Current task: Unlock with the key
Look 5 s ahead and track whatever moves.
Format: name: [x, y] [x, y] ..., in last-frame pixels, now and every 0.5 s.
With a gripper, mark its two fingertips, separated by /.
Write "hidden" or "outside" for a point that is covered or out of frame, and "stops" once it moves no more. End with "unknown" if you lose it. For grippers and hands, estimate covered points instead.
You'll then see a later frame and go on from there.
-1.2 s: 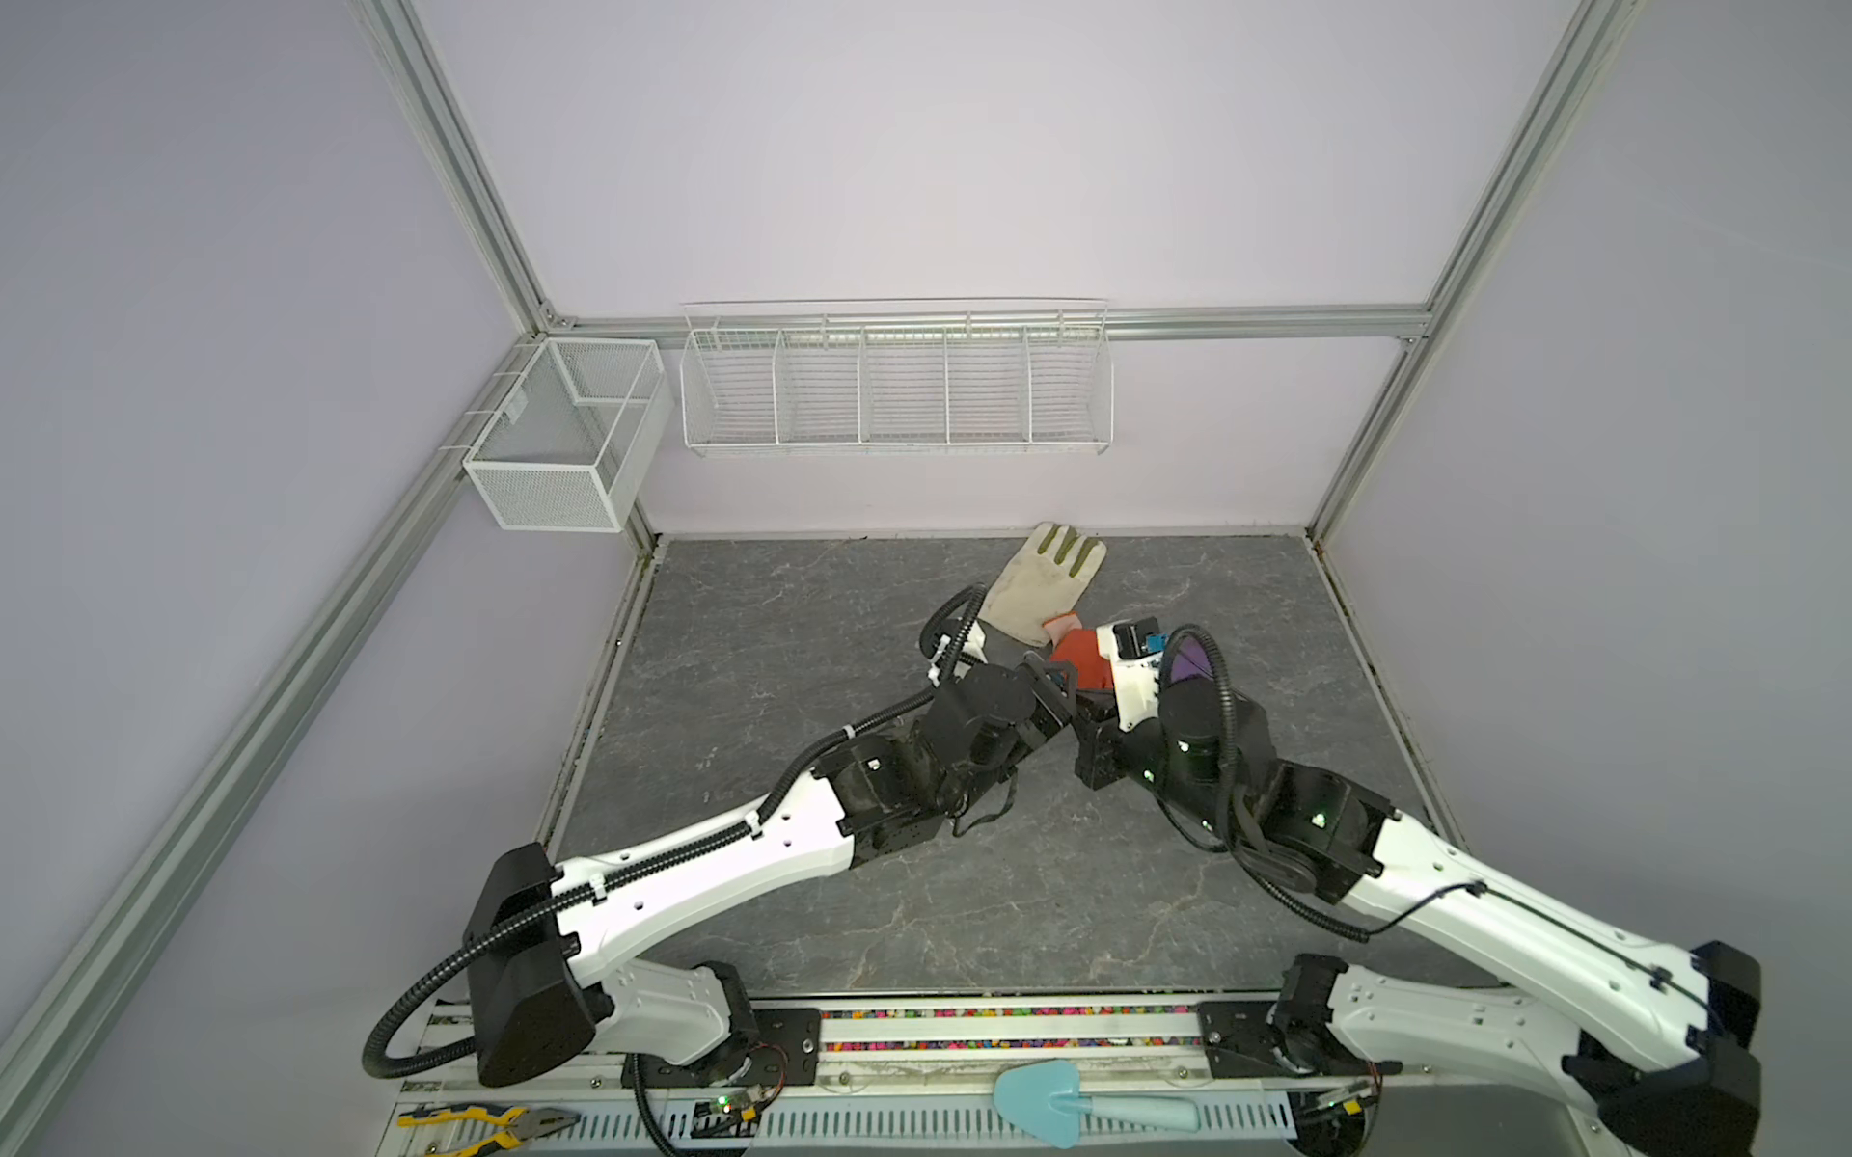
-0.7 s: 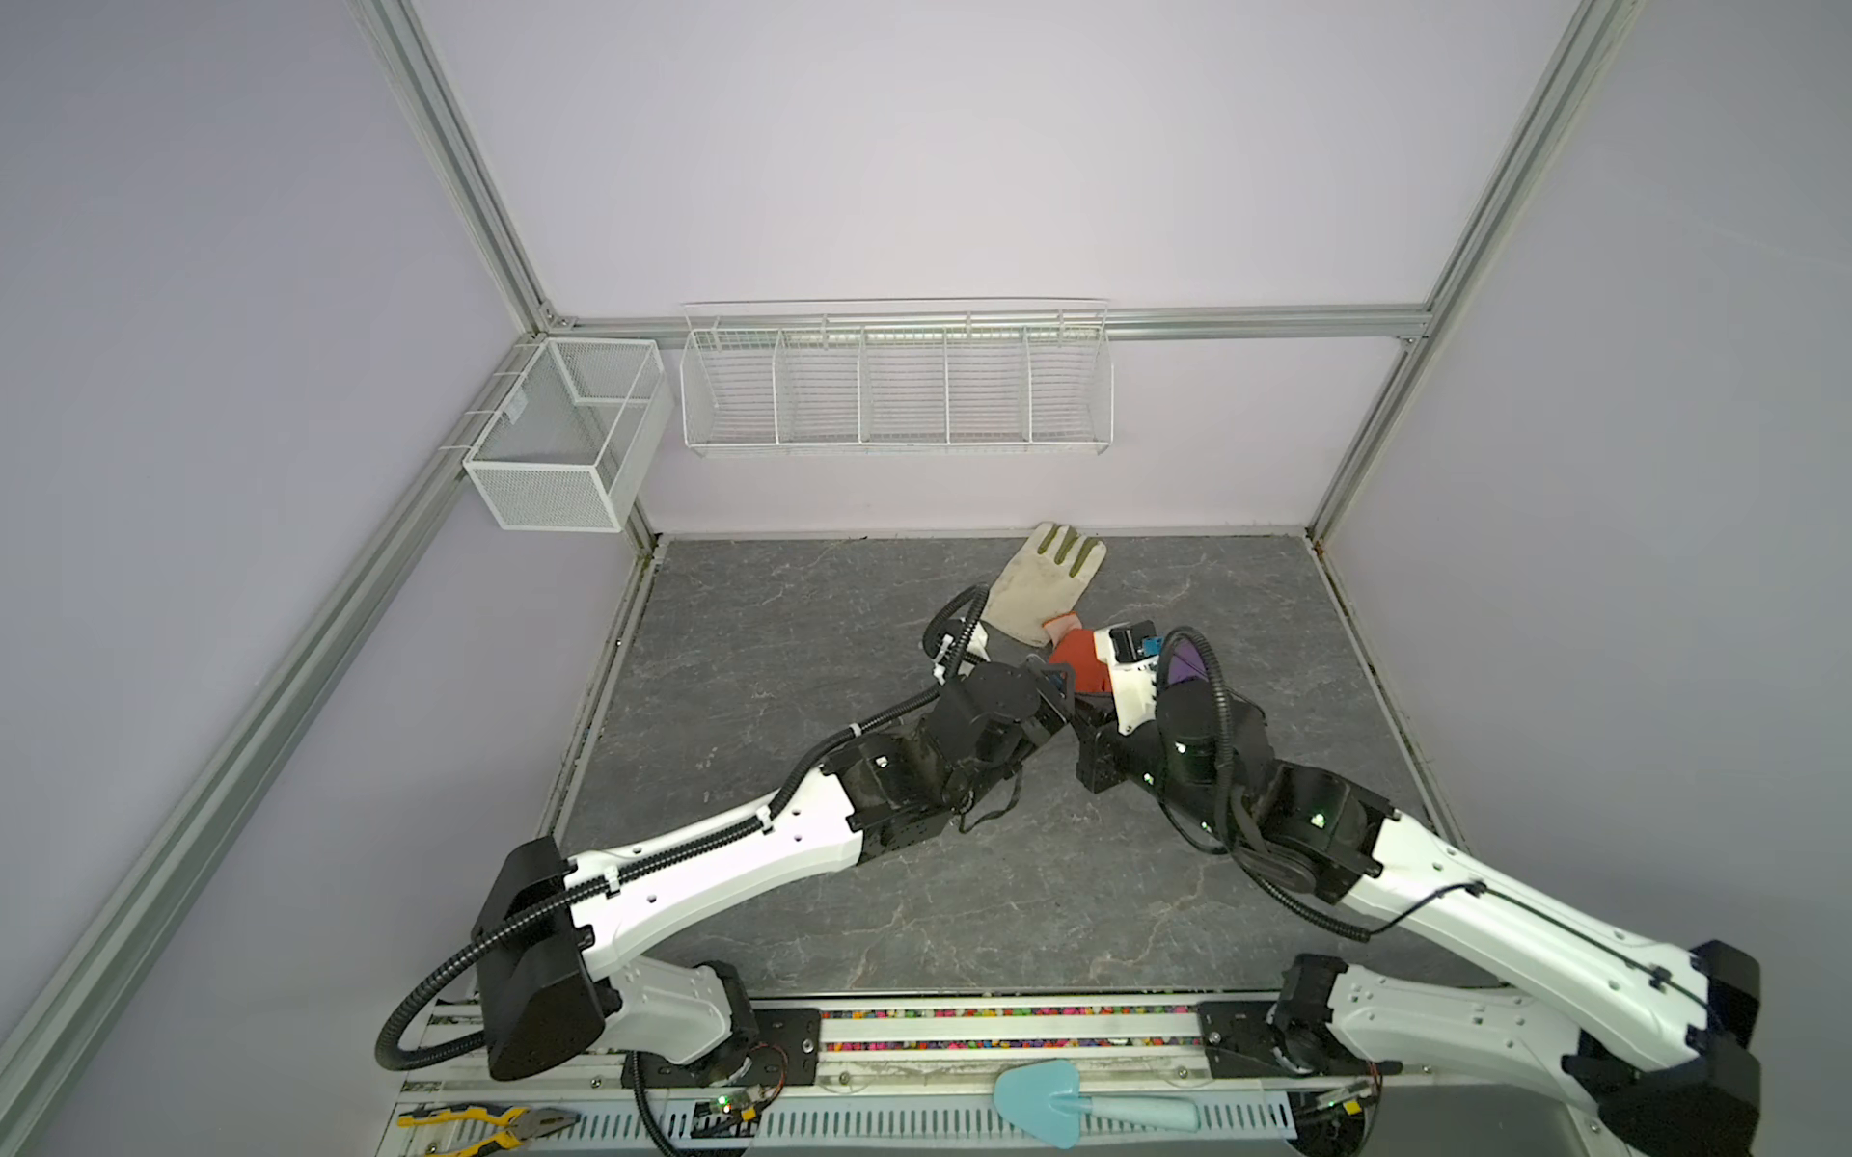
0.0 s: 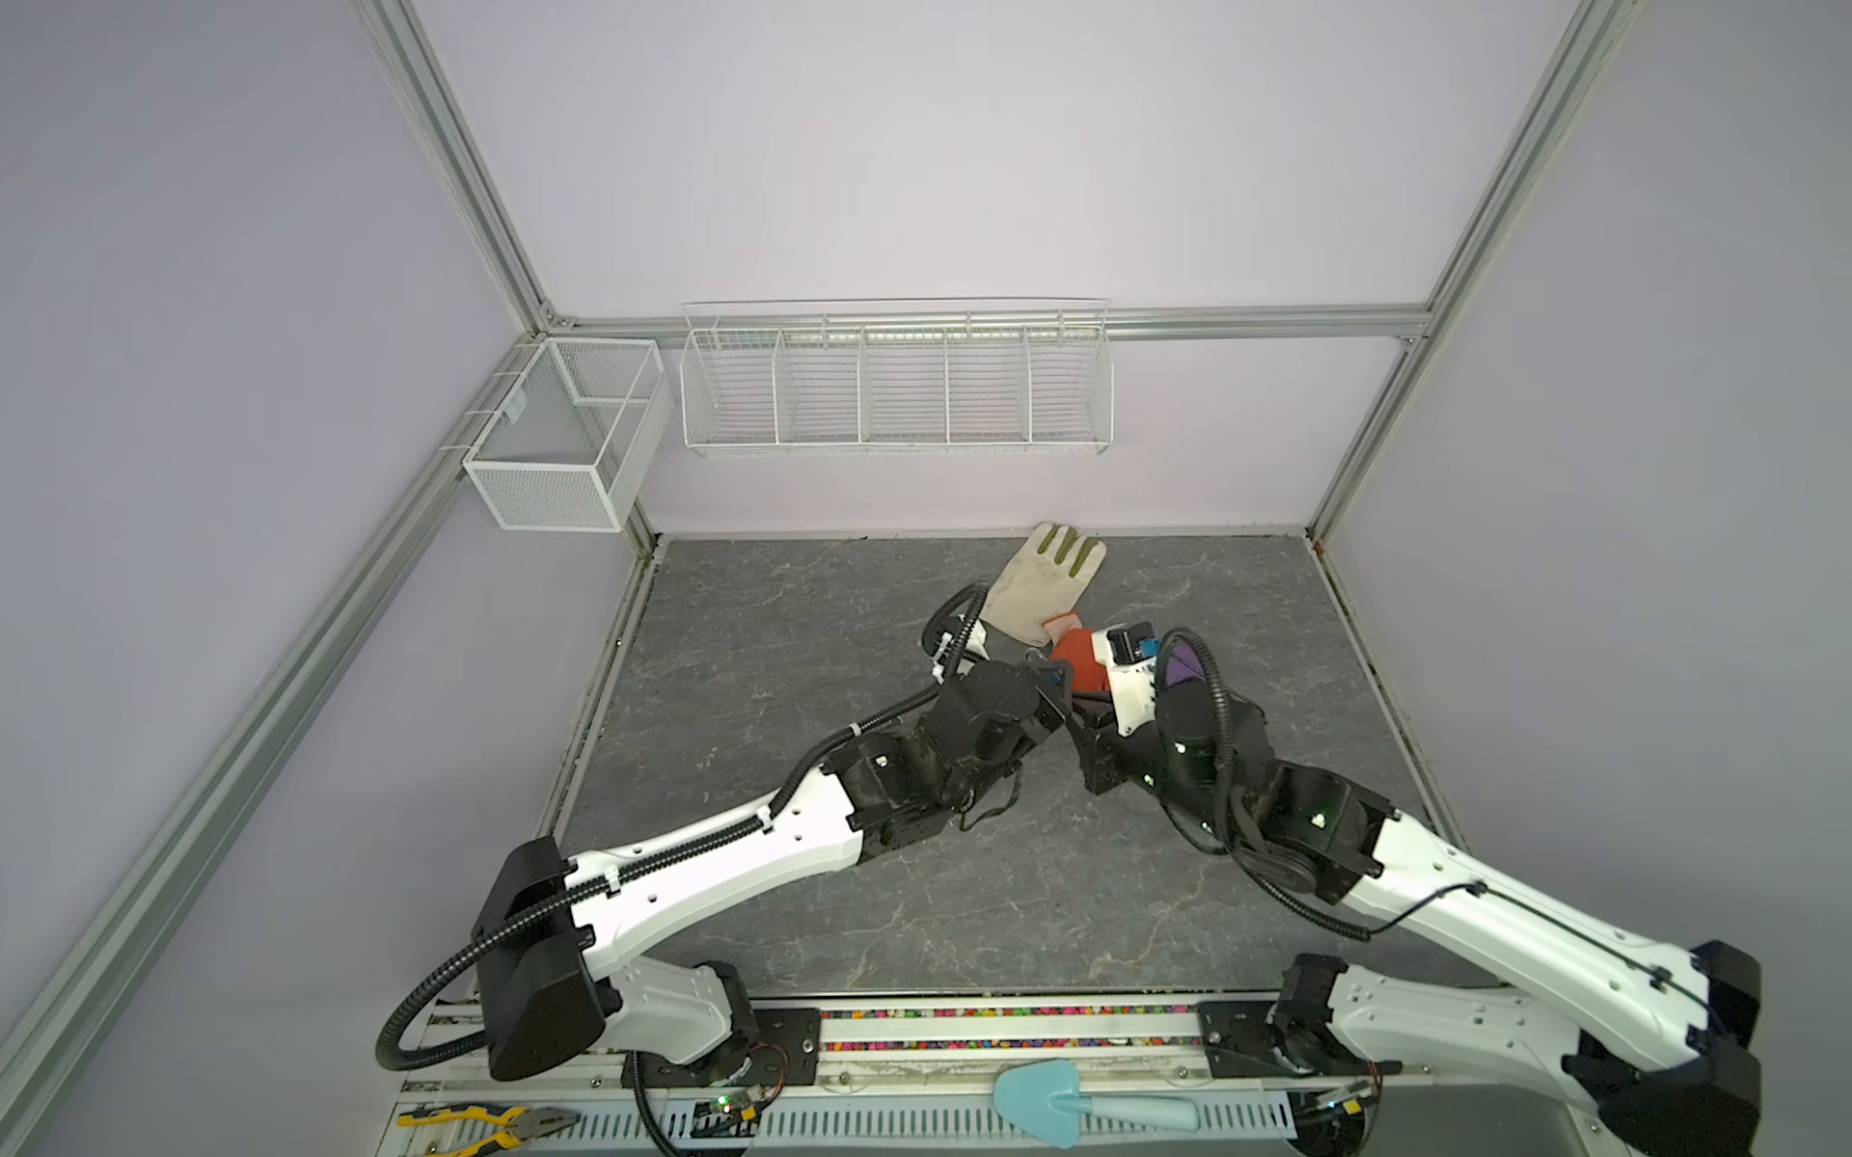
robot's left gripper: [1053, 681]/[1067, 669] [1017, 686]/[1036, 683] [1054, 729]/[1074, 739] [1076, 745]/[1095, 758] stops
robot's right gripper: [1056, 704]/[1069, 699] [1098, 701]/[1160, 679] [1103, 738]/[1184, 715] [1087, 759]/[1166, 733] [1079, 742]/[1161, 721] [1071, 727]/[1154, 707] [1088, 733]/[1168, 710] [1113, 744]/[1191, 717] [1122, 751]/[1193, 724] [1116, 763]/[1183, 735] [1143, 753]/[1213, 730]

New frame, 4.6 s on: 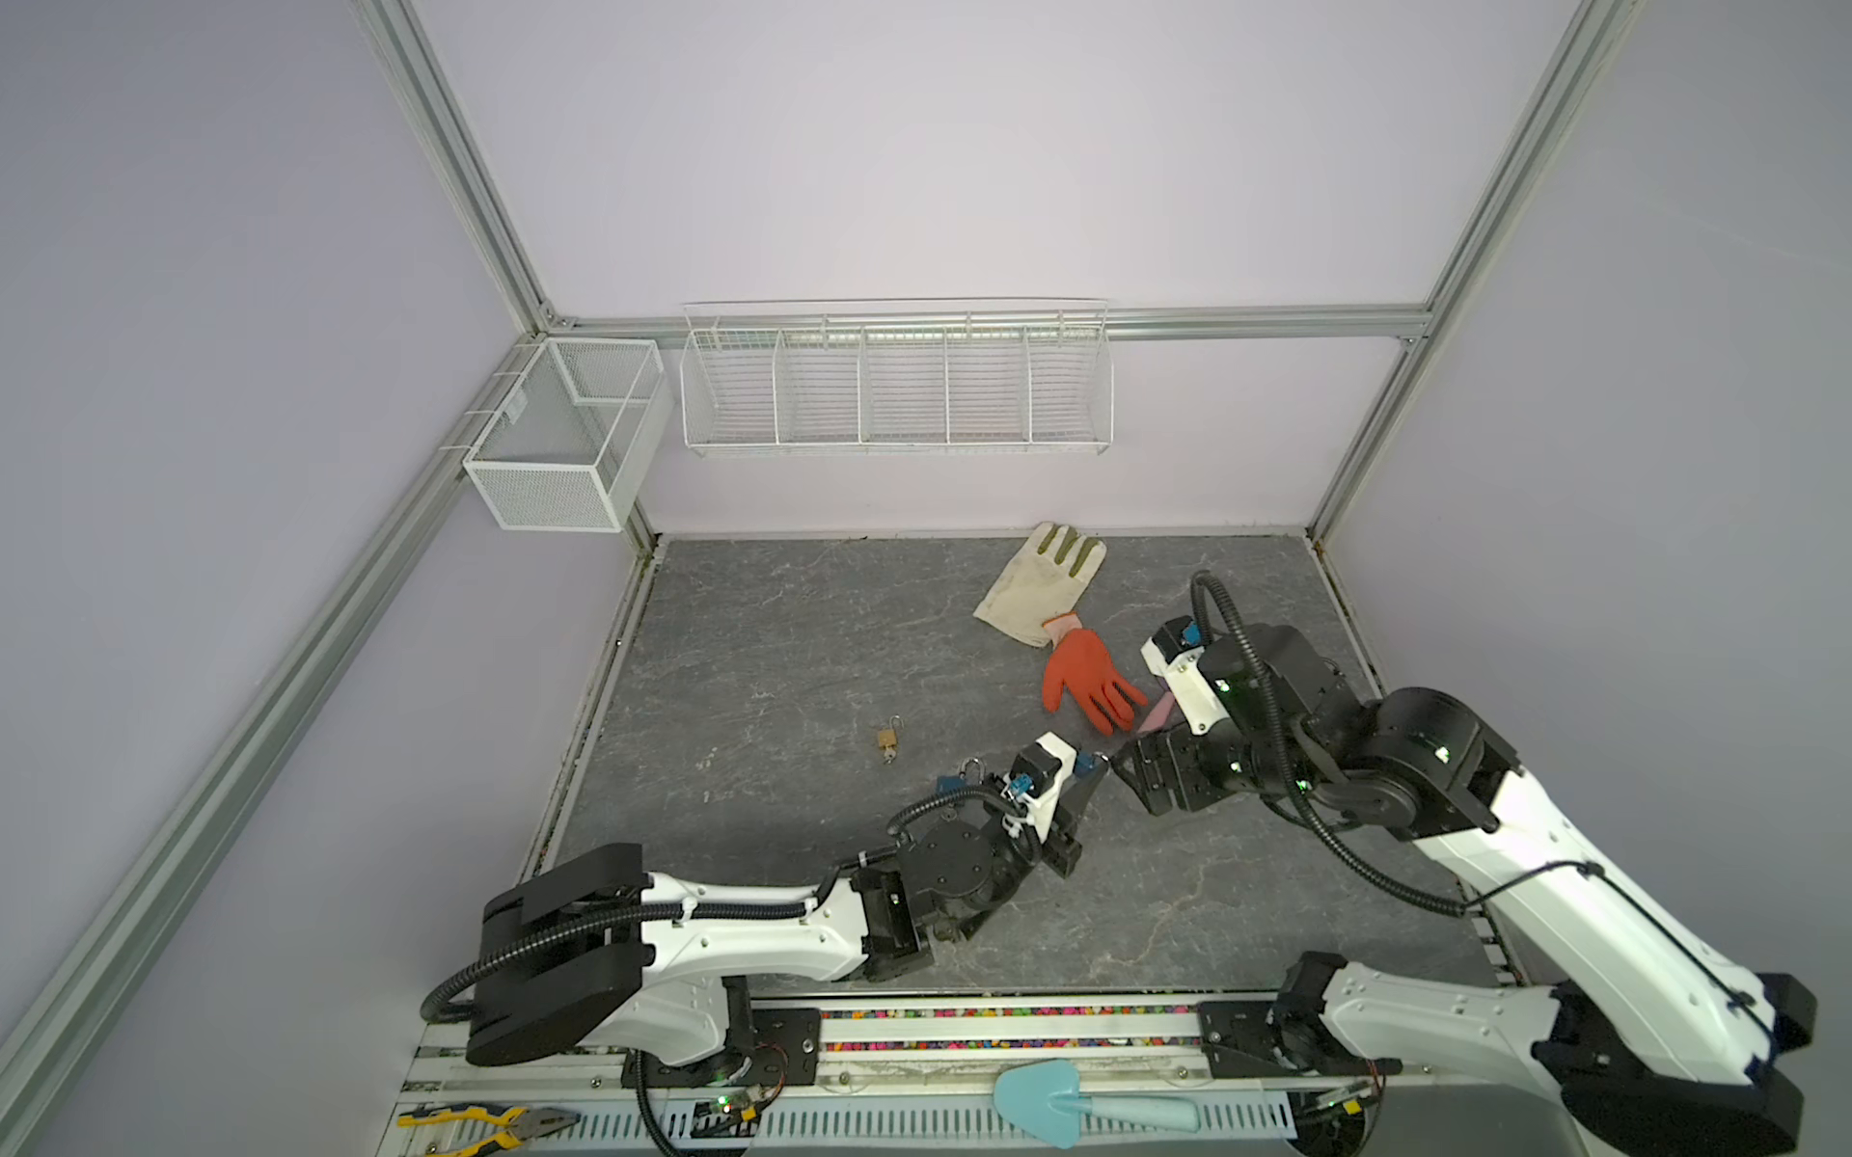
small blue padlock: [1088, 767] [1077, 775] hidden hidden hidden hidden hidden hidden [1056, 827] stops
small silver key: [1105, 758] [1094, 764] hidden hidden hidden hidden hidden hidden [1050, 845] stops
robot's left gripper: [1084, 750]/[1103, 765] [1077, 765]/[1097, 776] [1079, 817]/[1099, 822] [1051, 822]/[1070, 824] [1052, 828]/[1071, 830] [1053, 830]/[1071, 833] [1049, 828]/[1076, 833] [1030, 763]/[1071, 767] [711, 688]/[786, 654] [661, 722]/[734, 694] [682, 693]/[755, 671]
robot's right gripper: [1116, 763]/[1183, 736] [1156, 755]/[1228, 737] [1178, 762]/[1250, 767] [1190, 762]/[1258, 777] [1183, 761]/[1249, 778] [1185, 760]/[1250, 777] [1189, 746]/[1254, 764] [1230, 717]/[1300, 740] [1306, 731]/[1375, 769] [1264, 696]/[1327, 720] [1209, 691]/[1271, 695]

